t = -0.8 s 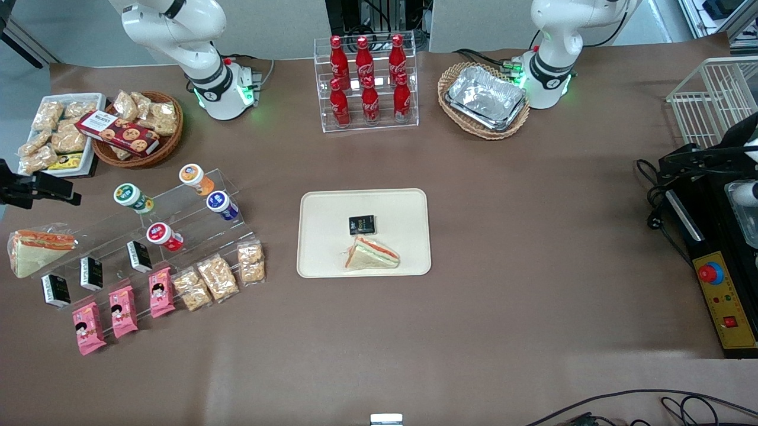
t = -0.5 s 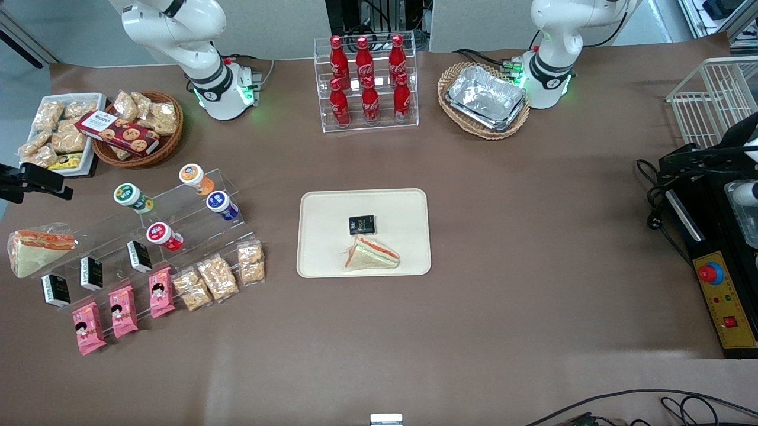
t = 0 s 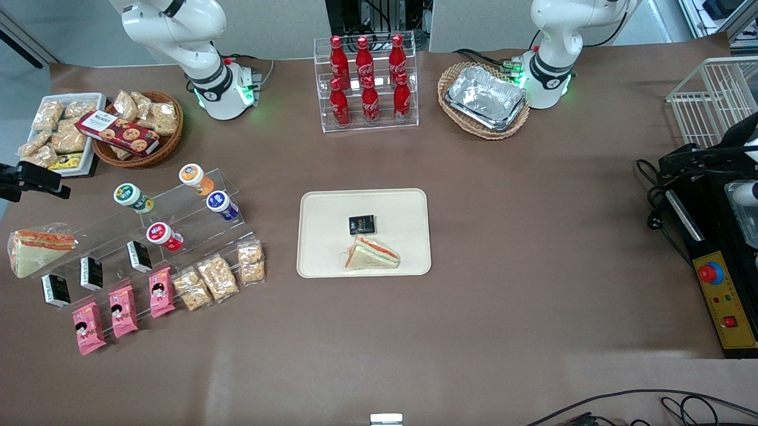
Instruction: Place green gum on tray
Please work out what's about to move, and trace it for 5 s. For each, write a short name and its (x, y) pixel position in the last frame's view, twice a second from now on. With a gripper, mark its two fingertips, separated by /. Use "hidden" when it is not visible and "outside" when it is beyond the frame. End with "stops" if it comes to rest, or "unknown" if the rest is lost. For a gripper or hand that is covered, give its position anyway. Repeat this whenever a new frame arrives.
green gum bottle: (133, 198) (133, 198) (133, 198) (133, 198) (133, 198) (133, 198) (133, 198) (130, 195) (125, 189) (120, 182) (193, 194)
gripper: (24, 197)/(68, 194) (21, 189)/(65, 186) (27, 175)/(71, 173) (55, 175)/(95, 172) (90, 184)/(125, 182) (109, 192)/(143, 190) (117, 196)/(144, 194) (110, 198)/(131, 197) (67, 180)/(91, 179) (80, 173)/(104, 170) (187, 185)/(210, 183)

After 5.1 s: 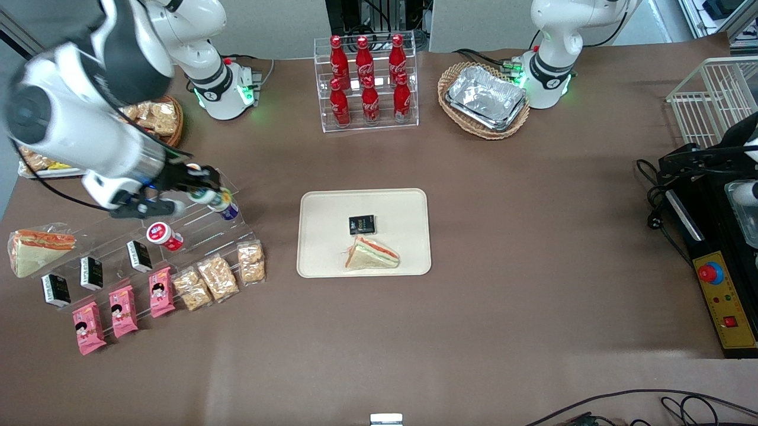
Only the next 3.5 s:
green gum bottle: (211, 198) (281, 211) (306, 212) (319, 213) stops
gripper: (199, 191)/(222, 190) (271, 204)/(292, 204) (306, 208)/(325, 209) (310, 210)/(329, 211) (306, 210)/(332, 212) (259, 218)/(287, 221) (170, 214)/(206, 219) (101, 211)/(139, 214)

